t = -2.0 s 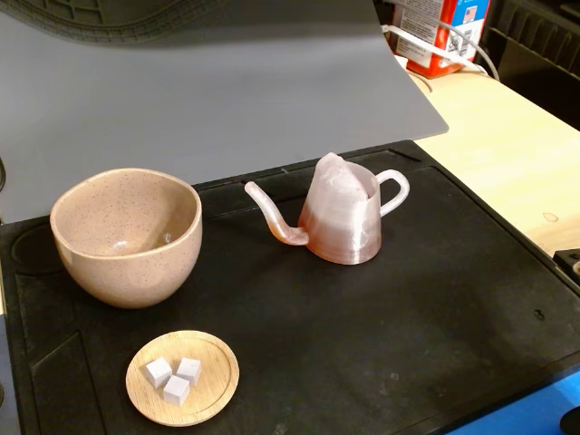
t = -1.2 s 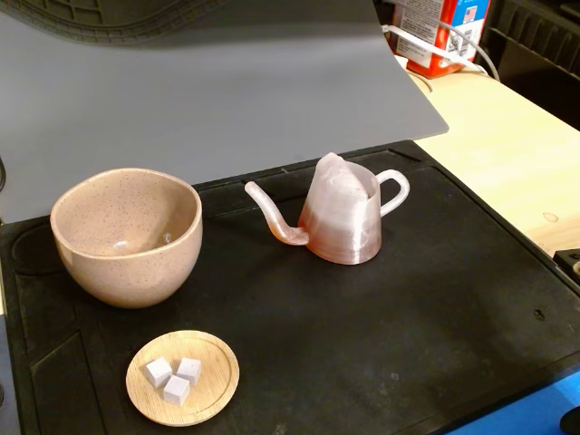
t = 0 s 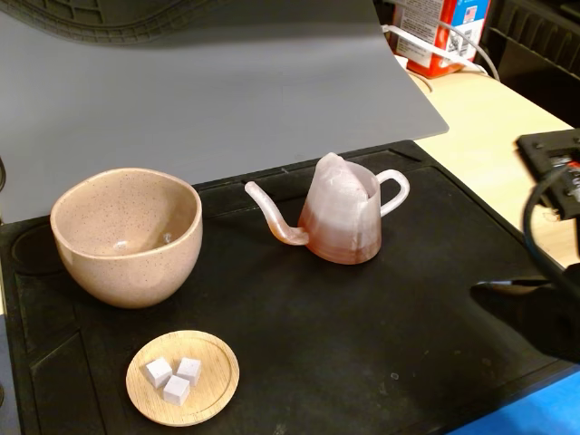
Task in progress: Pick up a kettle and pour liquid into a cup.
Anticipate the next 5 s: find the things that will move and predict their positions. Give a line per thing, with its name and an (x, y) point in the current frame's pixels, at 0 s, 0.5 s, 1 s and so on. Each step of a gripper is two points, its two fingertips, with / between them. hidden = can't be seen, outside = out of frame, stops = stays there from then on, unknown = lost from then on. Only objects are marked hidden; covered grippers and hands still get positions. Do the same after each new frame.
translucent pink kettle: (336, 211) (336, 211) (336, 211) (336, 211) (335, 209) (333, 207) (332, 204) (314, 166) (266, 121) (252, 142) (265, 140)
gripper: (504, 300)/(503, 300) (461, 234)/(460, 234) (425, 197)/(425, 197) (400, 199)/(383, 205) (398, 174)/(382, 181) (393, 166)/(377, 175) (396, 157)/(392, 159) (387, 134)/(384, 135) (336, 86)/(333, 88) (314, 89)/(311, 92) (311, 48)/(309, 52)

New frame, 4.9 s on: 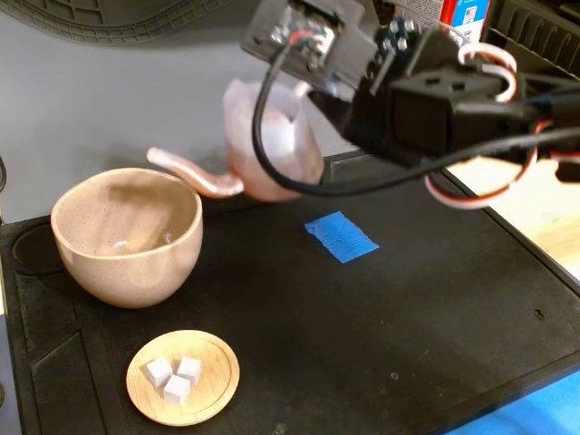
translucent pink kettle: (264, 143) (270, 126) (263, 120) (248, 111) (256, 102) (260, 86) (294, 107) (343, 179) (349, 214) (343, 213) (337, 212)
gripper: (313, 64)/(310, 67) (309, 35)/(307, 39) (286, 10)/(285, 15) outside/(263, 4) outside/(283, 0) outside/(286, 0) (345, 34)/(342, 37) (395, 119)/(393, 122) (402, 160)/(399, 163) (395, 168)/(392, 170) (391, 159)/(388, 161)

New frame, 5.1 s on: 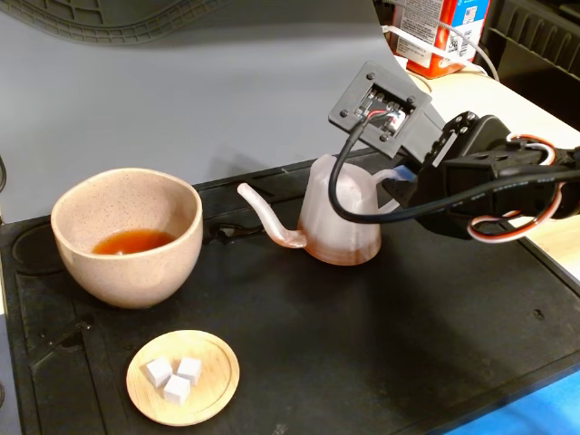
gripper: (391, 159)/(388, 161) (391, 159)/(388, 161) (388, 159)/(360, 189) (380, 161)/(351, 192) (385, 186)/(358, 217) (406, 199)/(377, 233) (429, 149)/(406, 166) (478, 80)/(477, 81) (540, 169)/(539, 169) (555, 316)/(555, 316) outside

